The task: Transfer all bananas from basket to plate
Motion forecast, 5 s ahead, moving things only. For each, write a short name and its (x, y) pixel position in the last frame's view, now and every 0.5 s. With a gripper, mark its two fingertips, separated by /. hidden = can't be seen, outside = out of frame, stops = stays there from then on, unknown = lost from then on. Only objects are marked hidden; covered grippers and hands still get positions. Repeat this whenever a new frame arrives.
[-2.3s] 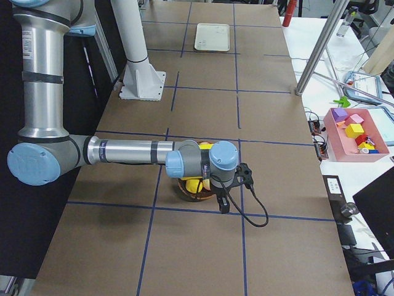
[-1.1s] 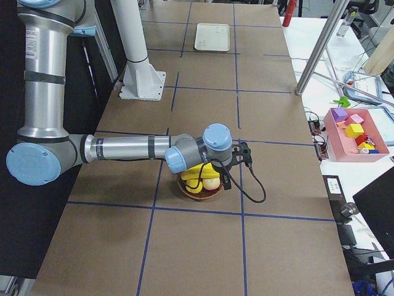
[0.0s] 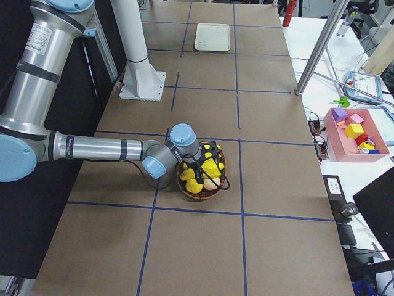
yellow banana: (200, 175) (200, 175) (201, 172) (202, 170) (203, 166) (214, 144) (225, 122) (232, 101) (231, 86) (224, 71) (220, 64)
robot's left gripper: outside outside outside outside outside outside (228, 0)/(225, 2) (226, 10)/(225, 10) (224, 22)/(222, 20) (225, 30)/(224, 28) (223, 37)/(222, 35)
robot's right gripper: (199, 164)/(203, 180) (194, 169)/(197, 183) (193, 173)/(195, 181) (193, 171)/(194, 178) (197, 163)/(199, 171) (209, 145)/(210, 153) (217, 124)/(219, 131) (221, 100)/(223, 108) (221, 82)/(222, 89) (216, 69)/(217, 76) (212, 60)/(212, 66)

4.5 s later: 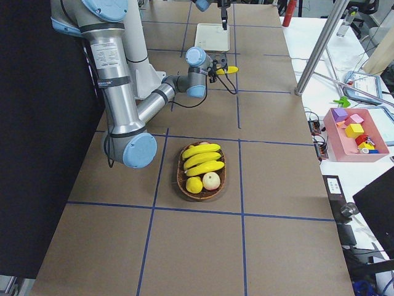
yellow banana: (224, 71) (220, 64) (216, 57) (215, 54) (215, 52) (215, 51) (215, 50) (216, 49) (220, 42) (224, 35) (221, 28)
robot's left gripper: (225, 30)/(224, 28) (222, 37)/(222, 35) (221, 44)/(221, 41) (221, 48)/(222, 45) (218, 52)/(219, 50) (217, 53)/(218, 52) (217, 53)/(217, 52) (218, 52)/(218, 52) (224, 49)/(225, 49) (230, 37)/(232, 38) (223, 28)/(224, 30)
robot's right gripper: (216, 69)/(217, 75) (211, 59)/(212, 66) (208, 55)/(208, 61) (206, 51)/(207, 57) (208, 51)/(208, 58) (208, 49)/(209, 55) (208, 49)/(209, 55) (210, 46)/(211, 60) (220, 54)/(220, 69) (228, 72)/(228, 87) (229, 102)/(231, 117)

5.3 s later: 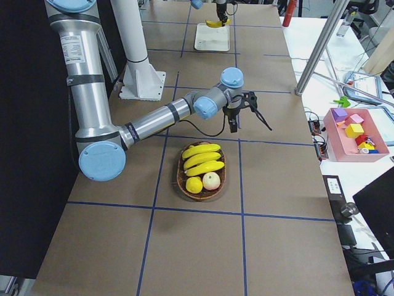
yellow banana: (201, 150) (201, 150) (201, 150) (201, 150) (201, 150) (201, 150) (201, 150) (201, 150) (202, 146) (205, 136) (210, 124)
robot's right gripper: (229, 116)/(233, 132) (228, 124)/(232, 140) (227, 125)/(231, 141) (219, 129)/(222, 145) (200, 129)/(204, 144) (191, 138)/(194, 150) (190, 142)/(193, 153) (189, 145)/(192, 155) (189, 148)/(191, 155) (190, 145)/(191, 150) (197, 125)/(198, 131)

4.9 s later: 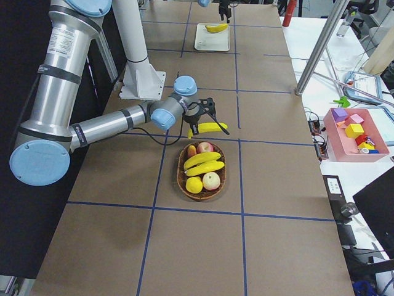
yellow banana: (207, 128) (227, 103) (230, 86) (230, 71) (230, 60) (227, 58) (226, 57) (226, 56) (225, 55) (224, 53) (223, 49)
robot's left gripper: (222, 21)/(227, 23) (226, 25)/(229, 26) (233, 33)/(235, 33) (230, 47)/(232, 45) (228, 54)/(230, 52) (227, 56)/(229, 53) (225, 58)/(228, 56) (225, 60)/(227, 58) (225, 60)/(226, 59) (228, 59)/(229, 58) (227, 55)/(229, 55)
robot's right gripper: (195, 129)/(196, 134) (214, 103)/(215, 108) (220, 83)/(221, 88) (219, 67)/(220, 73) (218, 59)/(219, 65) (216, 58)/(216, 63) (213, 55)/(214, 61) (213, 54)/(214, 60) (214, 54)/(214, 59) (215, 48)/(217, 63) (222, 60)/(223, 76)

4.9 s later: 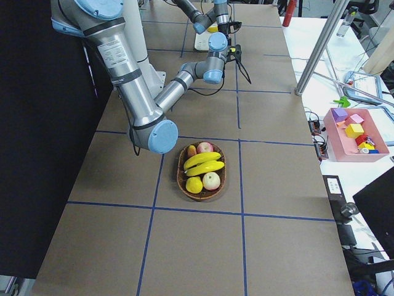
yellow banana: (223, 51) (223, 42) (219, 35) (216, 31) stops
yellow banana: (202, 159) (202, 159) (202, 159) (202, 159) (202, 159) (202, 159) (202, 159) (202, 159) (202, 159) (204, 156) (211, 145)
robot's left gripper: (227, 56)/(229, 56) (227, 45)/(229, 45) (220, 37)/(222, 38) (219, 32)/(221, 34) (219, 25)/(223, 29) (224, 20)/(229, 23) stops
robot's right gripper: (221, 57)/(222, 73) (229, 79)/(230, 94) (232, 91)/(234, 105) (233, 91)/(235, 105) (233, 93)/(235, 107) (229, 104)/(231, 119) (210, 126)/(215, 140) (200, 144)/(206, 157) (195, 151)/(200, 162) (193, 157)/(196, 164) (195, 156)/(197, 161)

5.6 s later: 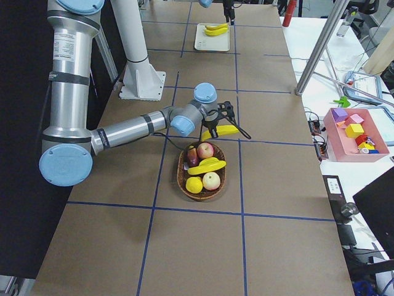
yellow banana: (220, 131) (230, 109) (236, 90) (232, 78) (229, 65) (227, 59) (226, 58) (226, 57) (227, 54) (228, 50) (229, 47)
robot's left gripper: (227, 22)/(231, 25) (229, 26)/(233, 28) (231, 36)/(234, 36) (230, 41)/(234, 40) (228, 48)/(234, 46) (227, 54)/(233, 52) (225, 58)/(230, 56) (226, 60)/(229, 59) (228, 60)/(230, 59) (229, 60)/(231, 60) (232, 51)/(234, 51)
robot's right gripper: (212, 131)/(214, 137) (225, 106)/(226, 112) (228, 87)/(228, 92) (225, 71)/(225, 76) (220, 61)/(220, 67) (218, 56)/(218, 61) (218, 55)/(218, 61) (218, 55)/(218, 60) (218, 52)/(218, 62) (220, 51)/(220, 67) (225, 71)/(225, 86)

